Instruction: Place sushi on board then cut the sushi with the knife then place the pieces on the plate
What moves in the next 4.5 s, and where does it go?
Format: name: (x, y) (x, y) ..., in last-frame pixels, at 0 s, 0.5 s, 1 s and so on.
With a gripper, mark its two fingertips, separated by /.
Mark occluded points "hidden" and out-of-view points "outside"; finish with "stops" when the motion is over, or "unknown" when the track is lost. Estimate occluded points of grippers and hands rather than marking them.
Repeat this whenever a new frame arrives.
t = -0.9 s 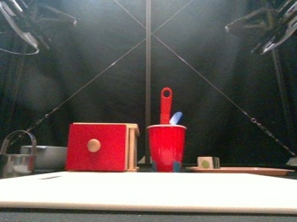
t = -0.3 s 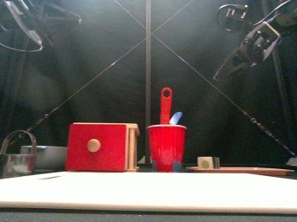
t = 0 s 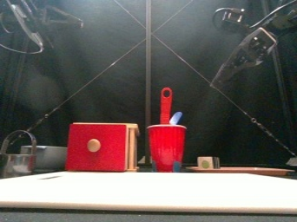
green toy sushi roll: (208, 163) (208, 163) (208, 163) (208, 163) (208, 163) (213, 162) (224, 143) (231, 123) (219, 124) (210, 126)
robot's left gripper: (76, 29)/(76, 29) (77, 36)/(77, 36) (75, 45)/(75, 45) (73, 57)/(73, 57) (71, 64)/(71, 64) (69, 68)/(69, 67) (69, 68)/(69, 68) (69, 70)/(69, 69) (67, 77)/(67, 77) (65, 82)/(65, 82)
robot's right gripper: (217, 81)/(211, 88) (233, 117)/(222, 115) (228, 139)/(209, 130) (224, 158)/(202, 147) (217, 165)/(195, 156) (219, 169)/(200, 163) (230, 143)/(213, 138) (245, 124)/(225, 123) (224, 107)/(222, 120) (189, 118)/(217, 132)

